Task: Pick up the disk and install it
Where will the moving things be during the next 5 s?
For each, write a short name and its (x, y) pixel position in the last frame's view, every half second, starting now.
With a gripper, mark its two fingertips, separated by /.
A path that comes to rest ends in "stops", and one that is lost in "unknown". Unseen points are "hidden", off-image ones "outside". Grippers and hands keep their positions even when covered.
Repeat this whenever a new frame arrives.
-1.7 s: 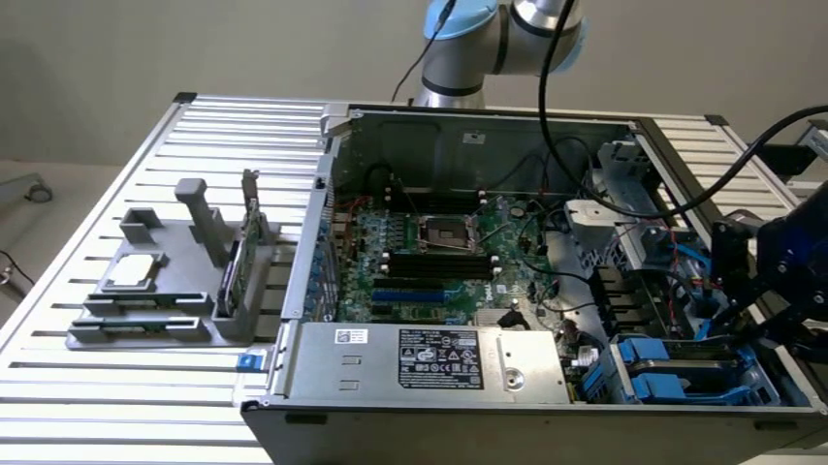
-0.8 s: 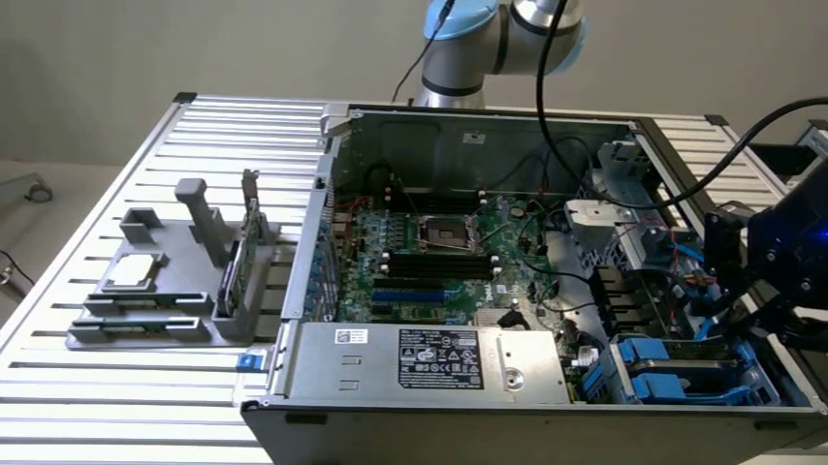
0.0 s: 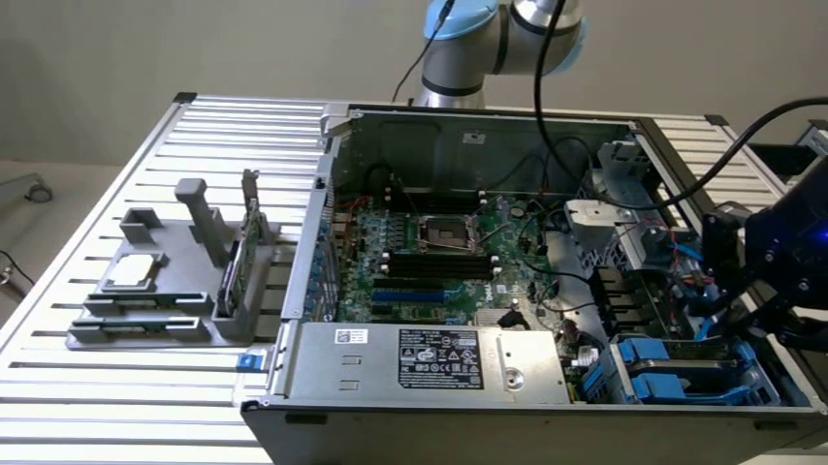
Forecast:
gripper: (722, 334)/(705, 317) (720, 333)/(703, 317) (722, 330)/(704, 314) (730, 327)/(712, 311) (737, 333)/(718, 316) (740, 341)/(722, 324) (735, 345)/(716, 328) stops

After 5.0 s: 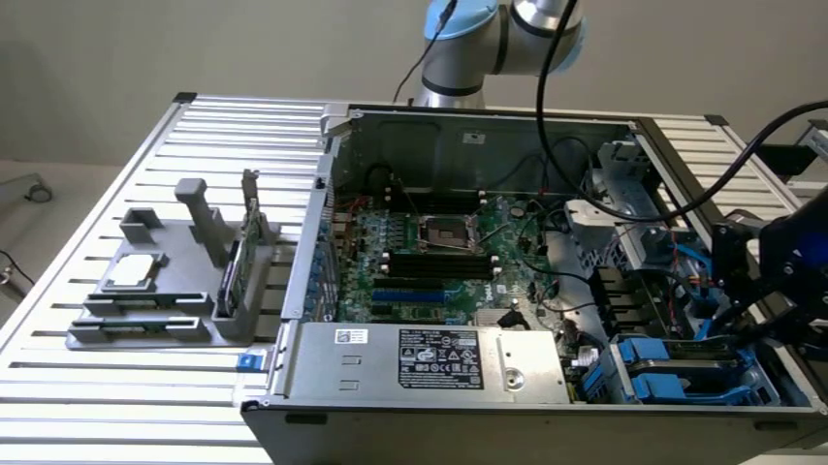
gripper: (732, 343)/(714, 326) (731, 340)/(713, 324) (732, 339)/(715, 323) (732, 340)/(714, 323) (726, 335)/(718, 327) (717, 333)/(709, 326) (708, 333)/(699, 325) stops

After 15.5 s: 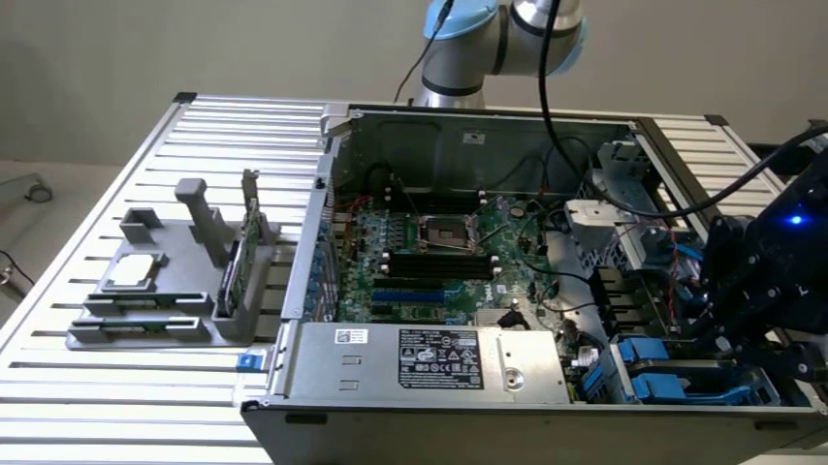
gripper: (697, 349)/(693, 341) (697, 349)/(694, 341) (697, 349)/(694, 340) (700, 351)/(694, 335) (709, 350)/(703, 334) (718, 352)/(712, 335) stops

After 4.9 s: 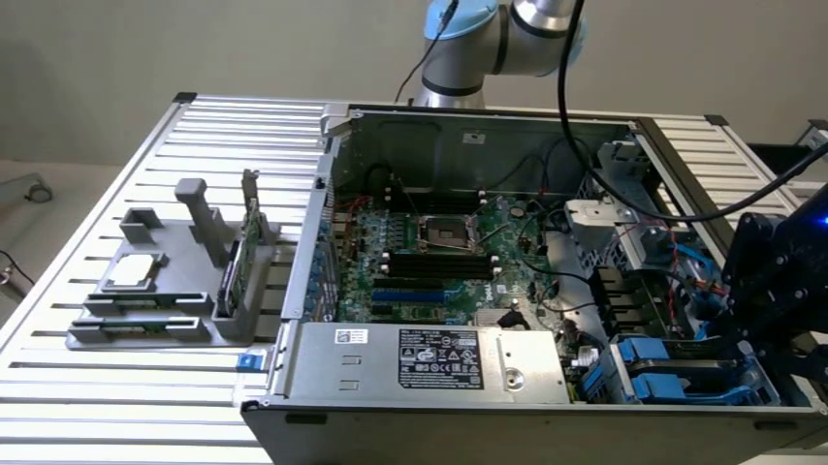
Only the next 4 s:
gripper: (717, 353)/(711, 337) (715, 354)/(709, 337) (713, 351)/(708, 335) (711, 346)/(709, 339) (705, 345)/(703, 338) (699, 344)/(696, 337) stops

